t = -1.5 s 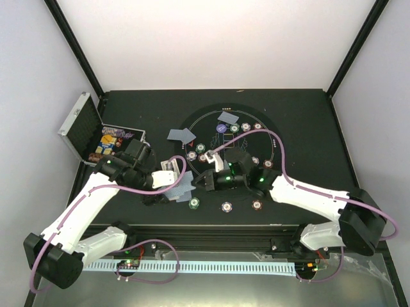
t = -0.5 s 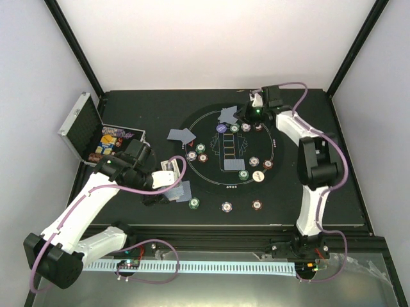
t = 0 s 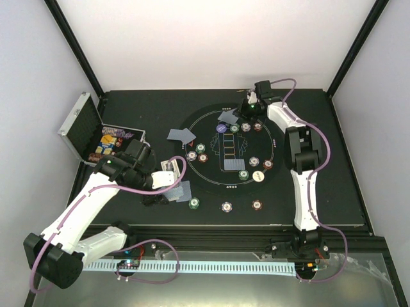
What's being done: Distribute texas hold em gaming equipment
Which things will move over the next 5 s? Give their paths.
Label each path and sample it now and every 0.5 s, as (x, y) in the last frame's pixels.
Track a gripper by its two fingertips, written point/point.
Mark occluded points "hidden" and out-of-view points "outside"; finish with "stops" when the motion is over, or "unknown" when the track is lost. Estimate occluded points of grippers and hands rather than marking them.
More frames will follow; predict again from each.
blue-backed playing card: (174, 191) (174, 191) (174, 192) (174, 192) (174, 192) (174, 191) (180, 186) (185, 182) (200, 177) (223, 171) (230, 168)
right gripper: (233, 112)/(234, 116) (212, 140)/(215, 143) (192, 168)/(195, 171) (176, 188)/(179, 190) (171, 189)/(174, 192) (171, 191)/(172, 193) (177, 188)/(178, 190) (182, 185)/(184, 187) (198, 180)/(199, 182) (222, 172)/(223, 174) (230, 165)/(231, 167)

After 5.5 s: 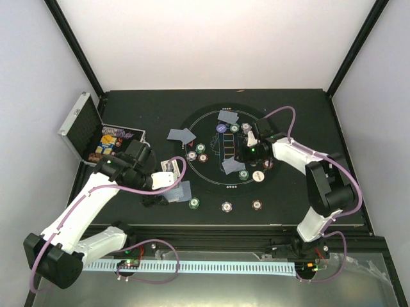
blue-backed playing card: (233, 166) (233, 166) (233, 166) (234, 169) (235, 172) stops
blue-backed playing card: (234, 164) (234, 164) (234, 164) (235, 168) (236, 171) stops
red hearts number card: (173, 193) (173, 193) (173, 193) (173, 193) (173, 193) (173, 193) (173, 193) (174, 192) (175, 190) (178, 187) (183, 183)
right gripper: (234, 157)/(236, 161) (240, 145)/(243, 149) (233, 150)/(237, 154) (228, 159)/(234, 162) (225, 165)/(230, 168) (223, 166)/(228, 170) (195, 180)/(199, 183) (174, 190)/(177, 193) (175, 189)/(177, 191) (176, 188)/(177, 190) (179, 186)/(180, 188)

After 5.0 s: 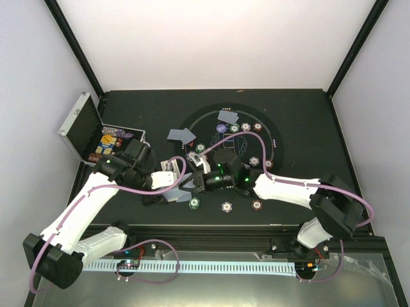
red hearts number card: (183, 183) (197, 177) hidden hidden hidden hidden hidden hidden (219, 151) (218, 150) (214, 146)
right gripper: (179, 186)/(180, 188) (193, 178)/(194, 180) (211, 160)/(212, 161) (215, 146)/(217, 146) (210, 152)/(212, 152) (220, 162)/(222, 161) (222, 167)/(225, 166) (217, 161)/(221, 162) (223, 147)/(227, 149) (224, 151)/(227, 155) (215, 148)/(219, 152)

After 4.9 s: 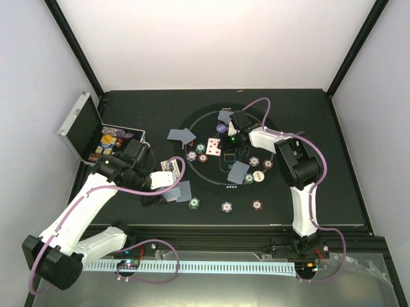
red diamonds number card: (172, 192) (172, 192) (172, 192) (172, 192) (173, 191) (177, 188) (183, 185) (201, 162) hidden hidden hidden
right gripper: (218, 146)/(221, 149) (198, 166)/(202, 169) (179, 186)/(182, 189) (171, 190)/(174, 193) (171, 191)/(172, 192) (176, 188)/(177, 190) (181, 185)/(182, 187) (200, 162)/(201, 164) (216, 151)/(217, 152) (222, 163)/(224, 163) (223, 166)/(225, 166)

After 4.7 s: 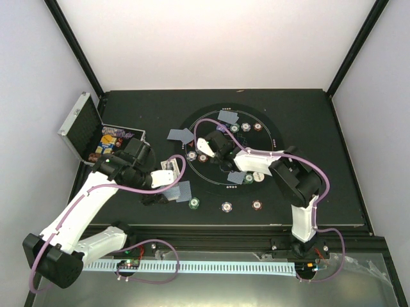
right gripper: (224, 166)/(225, 166) (222, 166)/(224, 167) (220, 167)/(224, 169) (220, 166)/(224, 170) (219, 155)/(223, 158) (214, 134)/(220, 142) (207, 141)/(211, 149) (187, 177)/(191, 182) (178, 185)/(181, 189) (170, 188)/(173, 192) (168, 190)/(169, 192)

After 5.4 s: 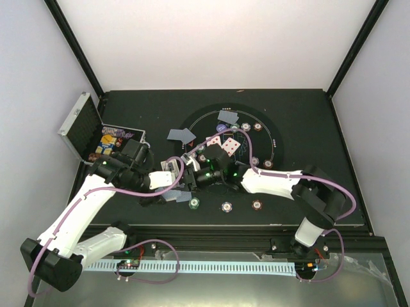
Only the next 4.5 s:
face card: (171, 190) (178, 188) (189, 178) hidden hidden hidden hidden hidden (223, 145) (223, 145)
right gripper: (172, 187)/(174, 189) (177, 185)/(178, 186) (188, 175)/(189, 177) (211, 153)/(213, 155) (222, 152)/(225, 153) (220, 152)/(223, 154) (217, 152)/(221, 155) (205, 163)/(210, 166) (190, 178)/(194, 182) (175, 187)/(179, 191)

